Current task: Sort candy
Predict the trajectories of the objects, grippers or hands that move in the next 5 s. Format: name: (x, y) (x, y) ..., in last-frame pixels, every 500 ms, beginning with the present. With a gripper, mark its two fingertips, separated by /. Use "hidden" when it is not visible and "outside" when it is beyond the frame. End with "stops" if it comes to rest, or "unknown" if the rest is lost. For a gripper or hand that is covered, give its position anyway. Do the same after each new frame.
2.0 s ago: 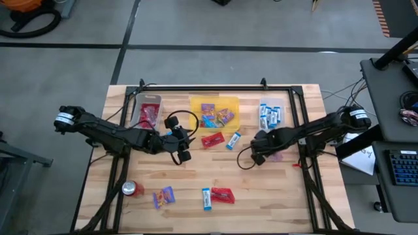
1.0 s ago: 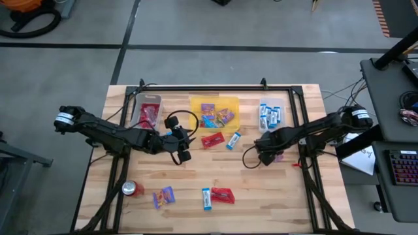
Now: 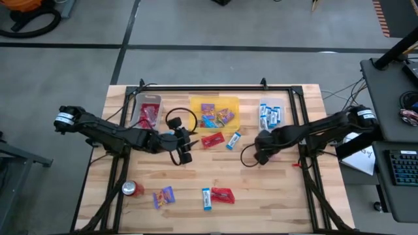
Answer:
pink candy packet: (270, 152) (233, 146) (221, 141) (218, 141) (198, 128) (179, 117) (168, 117) (156, 116) (150, 116) hidden (152, 111)
robot's left gripper: (196, 133)/(198, 139) (212, 144)/(213, 150) (218, 136)/(220, 142) (219, 137)/(219, 138) (214, 135)/(214, 135) (168, 107)/(168, 107) (145, 103)/(145, 103) (145, 103)/(147, 105) (145, 103)/(150, 106) (172, 118)/(176, 123) (182, 139)/(184, 145)
robot's right gripper: (265, 151)/(266, 151) (234, 146)/(234, 145) (220, 141)/(220, 140) (217, 142)/(217, 140) (217, 145)/(219, 137) (218, 144)/(221, 136) (220, 147)/(222, 139) (220, 148)/(222, 140) (221, 154)/(222, 146) (224, 167)/(225, 158) (230, 155)/(235, 148)

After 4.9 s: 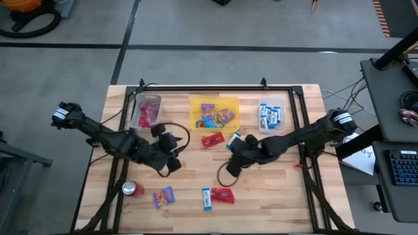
blue and white candy bar: (233, 140) (233, 141) (234, 142) hidden (241, 161) (244, 164) (243, 164) (239, 163) (240, 161) hidden (269, 116)
robot's right gripper: (229, 159)/(234, 152) (230, 147)/(236, 142) (234, 141)/(234, 141) (236, 155)/(236, 155) (244, 160)/(244, 160) (245, 165)/(244, 160) (243, 164)/(241, 156) (243, 164)/(241, 159) (243, 161)/(242, 160) (262, 128)/(262, 127) (273, 115)/(274, 114)

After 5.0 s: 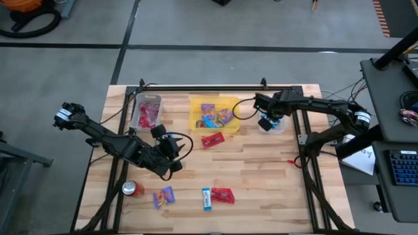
light blue candy packet: (165, 138) (165, 138) hidden hidden hidden hidden hidden hidden hidden (187, 134) (191, 126)
robot's left gripper: (183, 139)/(184, 143) (184, 142)/(185, 146) (176, 138)/(178, 141) (169, 138)/(171, 139) (168, 136)/(169, 137) (166, 133)/(170, 138) (165, 136)/(170, 140) (168, 139)/(169, 140) (170, 141)/(170, 141) (180, 141)/(180, 141) (196, 124)/(196, 124)
robot's right gripper: (273, 115)/(274, 114) (272, 115)/(275, 112) (265, 113)/(270, 109) (260, 119)/(264, 116) (252, 120)/(256, 117) (250, 122)/(254, 118) (250, 121)/(253, 118) (249, 122)/(253, 118) (247, 128)/(250, 125) (238, 139)/(240, 134) (238, 144)/(240, 139)

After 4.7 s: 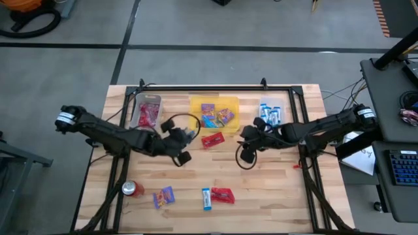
light blue candy packet: (187, 134) (193, 121) (199, 108) (206, 116) (210, 121) stops
red candy packet: (213, 140) (213, 140) (213, 140) (213, 140) (213, 140) (213, 140) (213, 140) (213, 140) (215, 143) (216, 150) (217, 157)
robot's left gripper: (189, 137)/(189, 137) (198, 119)/(198, 119) (200, 108)/(200, 108) (203, 110)/(206, 114) (204, 141)/(205, 147) (203, 154)/(204, 160) (207, 150)/(208, 156) (207, 142)/(209, 147) (207, 145)/(208, 148) (209, 159)/(209, 159) (209, 161)/(209, 161)
robot's right gripper: (238, 141)/(240, 136) (238, 146)/(240, 141) (238, 146)/(240, 141) (238, 146)/(240, 141) (231, 151)/(233, 146) (225, 159)/(227, 154) (225, 159)/(227, 154) (226, 159)/(228, 154) (227, 159)/(229, 154) (225, 161)/(226, 156) (219, 163)/(221, 155)

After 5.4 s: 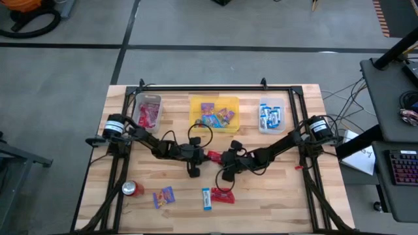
red candy packet: (217, 158) (216, 158) (215, 160) (211, 162) (206, 154) (201, 146) hidden hidden hidden (147, 119) (148, 117)
robot's left gripper: (209, 161)/(209, 161) (207, 157)/(207, 157) (203, 162)/(202, 164) (208, 157)/(205, 167) (208, 159)/(206, 164) (204, 154)/(204, 154) (156, 113)/(156, 113) (148, 111)/(148, 111) (148, 111)/(151, 117) (149, 119)/(153, 126) (180, 138)/(181, 147)
robot's right gripper: (219, 162)/(221, 155) (220, 159)/(220, 159) (219, 164)/(219, 164) (218, 163)/(218, 163) (216, 160)/(216, 160) (216, 155)/(217, 150) (219, 155)/(220, 147) (218, 155)/(220, 147) (218, 155)/(220, 148) (219, 164)/(220, 157) (225, 177)/(225, 169)

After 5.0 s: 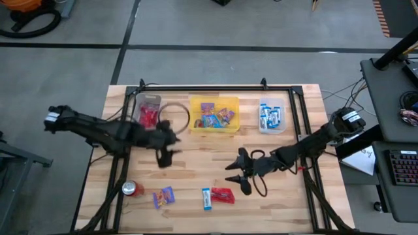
blue and white candy bar: (206, 199) (206, 199) (206, 199) (206, 199) (206, 199) (206, 199) (208, 197) (211, 195) (210, 193) (208, 187) (206, 181)
robot's left gripper: (180, 138)/(181, 147) (184, 170)/(183, 180) (178, 182)/(177, 192) (179, 192)/(176, 203) (200, 202)/(195, 210) (207, 193)/(203, 201) (208, 191)/(205, 195) (206, 193)/(206, 193) (205, 193)/(205, 193) (200, 179)/(200, 179) (202, 177)/(202, 177)
robot's right gripper: (225, 177)/(225, 169) (230, 186)/(231, 180) (231, 185)/(235, 178) (221, 194)/(226, 186) (227, 202)/(232, 194) (229, 203)/(233, 194) (229, 202)/(233, 194) (228, 199)/(232, 190) (225, 191)/(227, 181) (214, 183)/(213, 172) (208, 188)/(205, 180)

